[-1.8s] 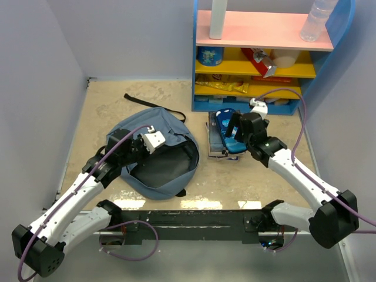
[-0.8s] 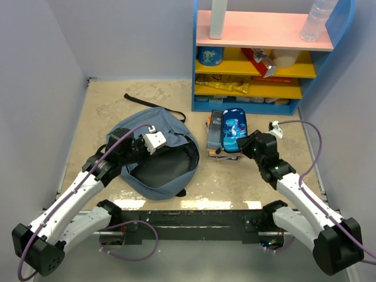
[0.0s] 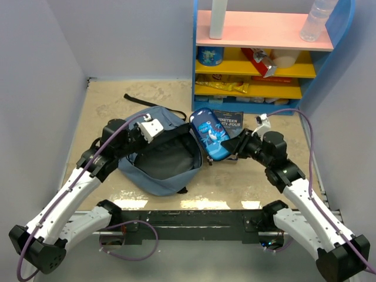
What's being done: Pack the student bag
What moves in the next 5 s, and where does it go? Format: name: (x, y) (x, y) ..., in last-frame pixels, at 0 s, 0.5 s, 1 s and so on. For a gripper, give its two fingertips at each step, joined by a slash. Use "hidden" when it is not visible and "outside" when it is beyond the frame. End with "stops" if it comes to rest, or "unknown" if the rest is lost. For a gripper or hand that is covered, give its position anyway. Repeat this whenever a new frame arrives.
blue-grey backpack: (159, 151) (158, 153) (156, 155) (159, 155) (163, 159) (161, 159) (160, 162) (159, 162) stops
blue cartoon pencil case: (210, 135) (209, 155) (209, 170) (197, 169) (183, 149) (175, 149) (176, 153) (176, 153) (171, 150) stops
robot's left gripper: (152, 137)/(152, 137) (150, 139)/(150, 139) (151, 141)/(151, 141) (159, 145)/(160, 146) (165, 161)/(165, 161) (163, 164)/(163, 165) (162, 165)/(162, 165) (161, 163)/(161, 163) (160, 164)/(160, 164) (158, 168)/(158, 168) (158, 168)/(158, 169)
robot's right gripper: (223, 143)/(227, 143) (215, 164)/(219, 164) (220, 176)/(225, 176) (209, 173)/(213, 173) (193, 146)/(197, 146) (181, 139)/(193, 141) (193, 136)/(194, 136) (195, 169)/(195, 169) (186, 161)/(186, 161) (184, 142)/(194, 143) (238, 135)/(246, 140)

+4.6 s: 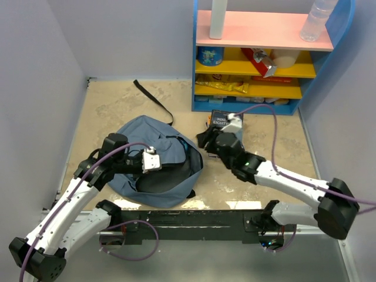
dark Nineteen Eighty-Four book: (225, 132) (225, 132) (225, 129) (234, 130) (257, 134) (268, 137) (268, 137) (268, 137) (261, 135) (255, 134) (252, 134)
robot's right gripper: (198, 135)/(208, 138) (238, 136)/(246, 141) (238, 136)/(238, 136) (250, 139)/(250, 139) (246, 136)/(259, 146) (251, 134)/(262, 146) (270, 127)/(283, 141) (274, 135)/(286, 148) (263, 134)/(273, 145) (260, 131)/(266, 139) (259, 130)/(262, 135)

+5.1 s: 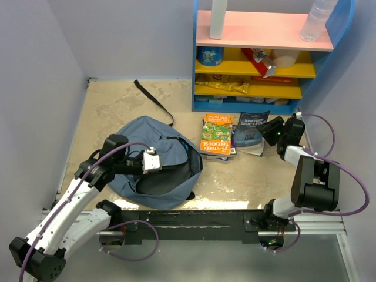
blue-grey backpack: (156, 163) (156, 163) (156, 163) (156, 159) (155, 155) (150, 157) (142, 164) (140, 168) (141, 168) (142, 171) (142, 173)
blue cartoon pencil case: (169, 150) (169, 150) (169, 150) (170, 146) (170, 142) (170, 142) hidden hidden hidden hidden hidden
dark Nineteen Eighty-Four book: (251, 133) (252, 132) (248, 128) (227, 143) (208, 171) (186, 179) (163, 180) (156, 180) (148, 174) (142, 175) (140, 178)
robot's left gripper: (159, 170)/(159, 170) (159, 170)/(159, 171) (160, 167)/(160, 168) (155, 151)/(155, 151) (154, 150)/(154, 150) (157, 159)/(157, 159) (155, 165)/(156, 165) (157, 167)/(158, 167) (159, 166)/(159, 167) (160, 169)/(160, 169) (161, 170)/(161, 170)
robot's right gripper: (256, 126)/(261, 133) (256, 132)/(258, 133) (260, 120)/(262, 121) (230, 147)/(231, 148) (213, 167)/(214, 168) (188, 171)/(189, 171) (158, 168)/(160, 168) (163, 174)/(164, 173) (152, 159)/(154, 158) (141, 165)/(156, 161) (157, 161)/(159, 160)

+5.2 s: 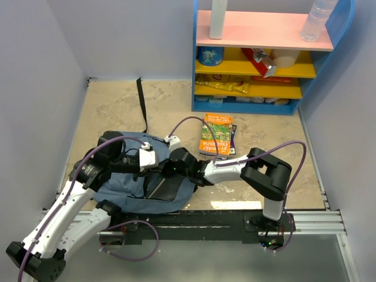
blue-grey backpack: (142, 173) (143, 174) (145, 174) (146, 174) (147, 174) (151, 165) (154, 153) stops
dark Nineteen Eighty-Four book: (140, 178) (139, 179) (140, 179) (140, 180) (140, 180) (145, 171) (147, 158) stops
robot's left gripper: (162, 169)/(162, 169) (161, 173)/(161, 173) (159, 178)/(159, 178) (158, 179)/(158, 180) (157, 180)/(157, 180) (154, 168)/(154, 169) (149, 153)/(150, 153) (153, 155)/(153, 155) (154, 157)/(154, 157) stops
robot's right gripper: (158, 167)/(158, 167) (153, 168)/(153, 167) (166, 149)/(179, 143) (167, 140)/(178, 125) (168, 146)/(174, 133) (177, 134)/(177, 134) (181, 125)/(197, 117) (218, 128)/(235, 132) (224, 121)/(238, 127) (223, 123)/(228, 126) (230, 123)/(231, 124)

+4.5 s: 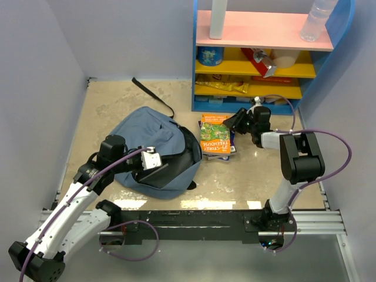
blue-grey backpack: (154, 153) (154, 153) (154, 154) (154, 154) (154, 155) (154, 154) (154, 154) (154, 156) (154, 157) (154, 158) (153, 161)
orange Treehouse book: (216, 135) (218, 136) (224, 137) (223, 137) (228, 135) (216, 154) (203, 174) (189, 175) (176, 173) (166, 169) (161, 171)
robot's right gripper: (224, 123)/(227, 125) (232, 123)/(233, 124) (233, 128)/(243, 136) (231, 128)/(234, 132) (238, 123)/(240, 125) (229, 148)/(231, 149) (208, 157)/(208, 159) (200, 161)/(201, 163) (174, 149)/(175, 150) (165, 149)/(167, 151) (159, 152)/(170, 151)

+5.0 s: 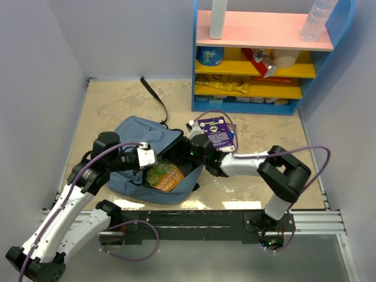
orange Treehouse book: (161, 172) (161, 172) (159, 173) (158, 174) (151, 173) (143, 172) stops
purple book: (217, 137) (217, 137) (217, 137) (217, 137) (217, 137) (217, 137) (217, 137) (217, 137) (217, 137) (216, 136) (224, 135)
robot's right gripper: (161, 153)/(173, 153) (168, 158)/(168, 158) (166, 161)/(171, 160) (183, 174)/(183, 174) (176, 184)/(176, 184) (164, 174)/(164, 174) (188, 140)/(197, 140) (230, 142)/(244, 150) (226, 142)/(234, 151) (228, 148)/(229, 150) (236, 143)/(237, 145)

